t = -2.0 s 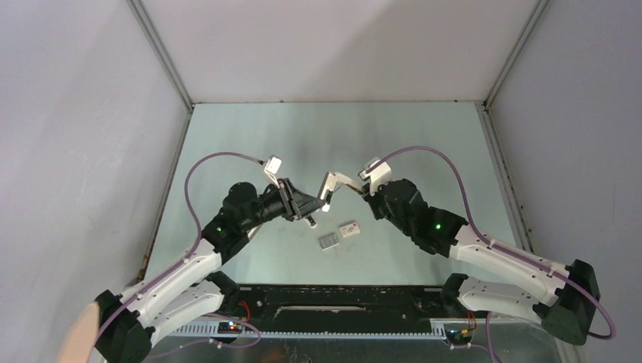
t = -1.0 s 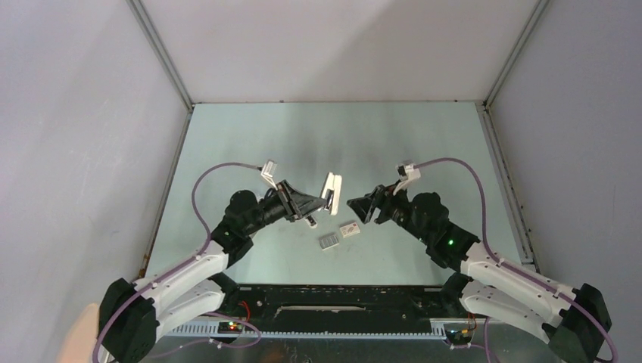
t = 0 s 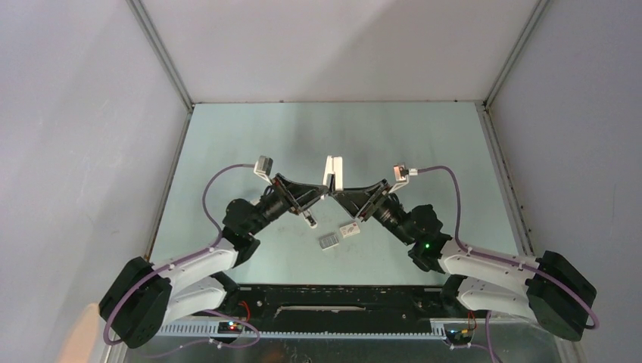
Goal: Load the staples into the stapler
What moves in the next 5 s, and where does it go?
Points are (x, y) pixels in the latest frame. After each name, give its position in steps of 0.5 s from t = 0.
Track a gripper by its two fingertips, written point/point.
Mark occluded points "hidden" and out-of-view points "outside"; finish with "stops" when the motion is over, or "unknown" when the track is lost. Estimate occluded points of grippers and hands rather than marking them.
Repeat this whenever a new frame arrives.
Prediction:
white stapler: (334, 174) (337, 177) (356, 181) (365, 184) (350, 186) (341, 185) (338, 185) (337, 187) (334, 188) (331, 191) (337, 194)
robot's left gripper: (328, 188)/(327, 187) (320, 188)/(319, 188) (316, 195)/(318, 197) (316, 205)/(320, 207) (334, 201)/(339, 199) (335, 203)/(338, 200) (335, 203)/(338, 199) (338, 201)/(339, 200) (336, 203)/(338, 200) (334, 200)/(334, 199) (330, 203)/(331, 203)
robot's right gripper: (333, 191)/(336, 189) (345, 194)/(348, 192) (378, 177)/(381, 175) (380, 182)/(384, 180) (352, 197)/(358, 195) (344, 190)/(351, 187) (338, 192)/(346, 189) (338, 195)/(346, 191) (336, 198)/(343, 194) (333, 203)/(340, 198) (350, 195)/(356, 190)

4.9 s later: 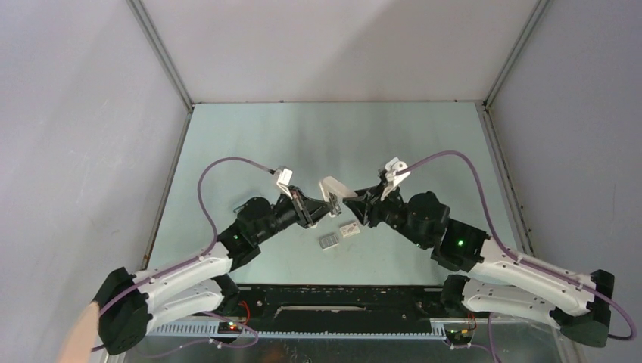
white stapler: (336, 194) (344, 196) (349, 199) (340, 194) (344, 189) (344, 181) (352, 169) (336, 183) (327, 187) stops
robot's left gripper: (331, 203)/(331, 203) (329, 206)/(329, 207) (332, 209)/(333, 209) (319, 208)/(319, 208) (337, 214)/(337, 214) (342, 211)/(342, 210) (300, 205)/(315, 201) (217, 190)/(248, 187) (208, 196)/(241, 192) stops
robot's right gripper: (346, 197)/(353, 192) (365, 194)/(371, 190) (375, 199)/(380, 195) (373, 181)/(393, 170) (333, 206)/(355, 198) (336, 192)/(341, 191) (346, 180)/(353, 179) (335, 186)/(340, 184) (325, 191)/(330, 189) (319, 200)/(335, 192) (329, 215)/(344, 210)

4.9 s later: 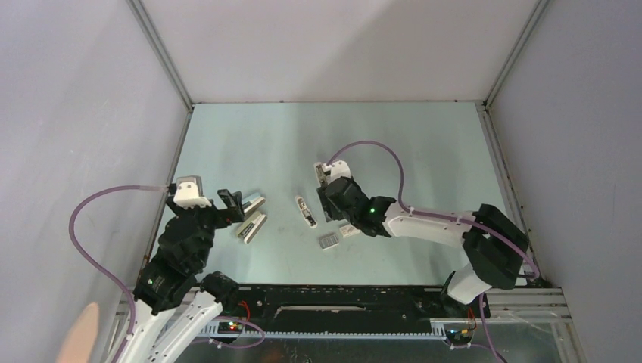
robot's right gripper: (326, 206)/(341, 200) (324, 230)/(332, 227) (325, 240)/(331, 237) (322, 245)/(333, 239) (321, 245)/(336, 237) (322, 245)/(335, 238) (321, 249)/(329, 243) stops

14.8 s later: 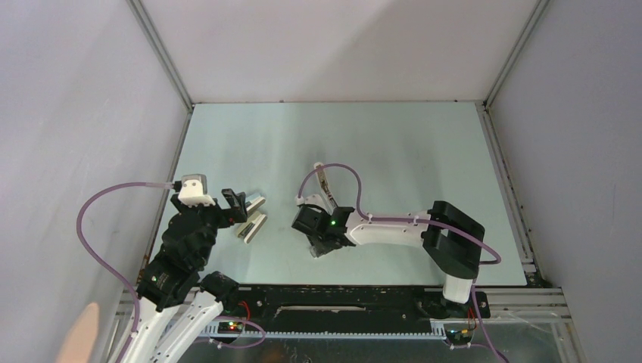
small tray of staples: (320, 249) (320, 249) (319, 249) (318, 250) (312, 255) stops
robot's right gripper: (320, 248)/(330, 243) (321, 248)/(328, 244) (317, 248)/(326, 243) (316, 249)/(326, 244) (315, 250)/(318, 249) (308, 252)/(309, 252) (312, 251)/(314, 249) stops

